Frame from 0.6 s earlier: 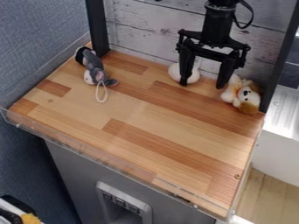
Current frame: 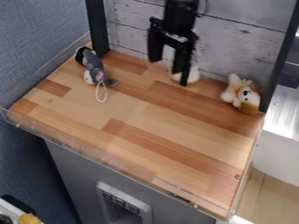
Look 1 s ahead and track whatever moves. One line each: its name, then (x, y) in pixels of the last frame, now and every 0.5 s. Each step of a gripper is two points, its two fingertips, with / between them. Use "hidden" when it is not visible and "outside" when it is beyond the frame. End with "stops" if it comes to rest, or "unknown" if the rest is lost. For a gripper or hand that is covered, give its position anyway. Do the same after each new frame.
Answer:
black robot gripper: (154, 61)/(176, 73) (110, 46)/(129, 56) (90, 46)/(106, 55)

